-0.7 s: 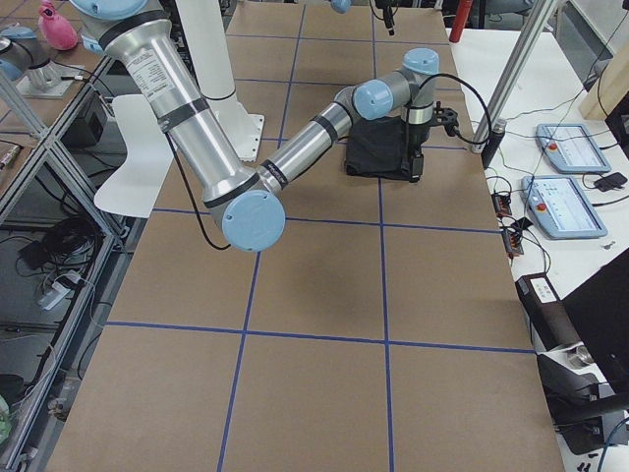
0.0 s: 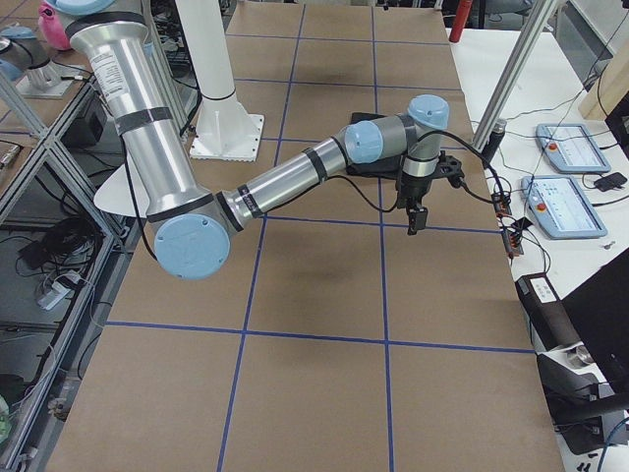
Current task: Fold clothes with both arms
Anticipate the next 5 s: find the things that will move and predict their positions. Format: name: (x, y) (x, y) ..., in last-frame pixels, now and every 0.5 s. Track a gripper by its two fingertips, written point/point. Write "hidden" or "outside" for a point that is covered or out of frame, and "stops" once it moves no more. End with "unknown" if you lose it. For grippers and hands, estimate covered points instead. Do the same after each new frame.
robot's left gripper: outside/(385, 7) outside outside outside outside outside outside outside stops
robot's right gripper: (399, 216)/(409, 241) (388, 243)/(395, 273) (376, 270)/(381, 301) (356, 292)/(360, 325) (348, 294)/(351, 328) (336, 296)/(338, 329) (328, 284)/(331, 317) (328, 282)/(330, 316) (329, 284)/(330, 319) (330, 290)/(328, 326) (330, 294)/(327, 329)

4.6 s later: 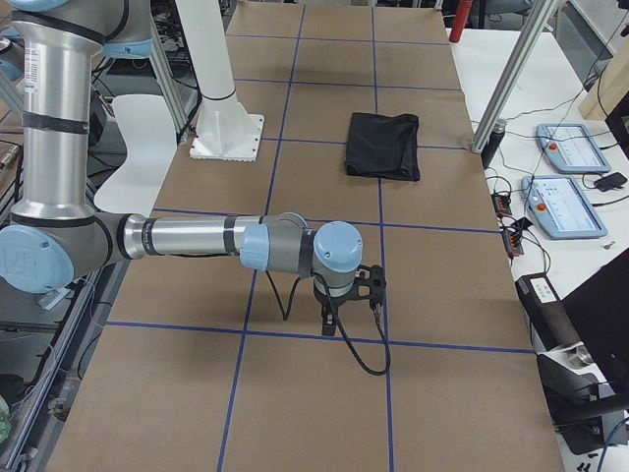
robot's right gripper: (330, 291)/(328, 327) (330, 294)/(327, 330) (331, 295)/(326, 330) (331, 295)/(326, 331) (333, 298)/(328, 334) (341, 295)/(337, 330) (343, 291)/(341, 327) (341, 291)/(338, 326) (336, 293)/(334, 327) stops

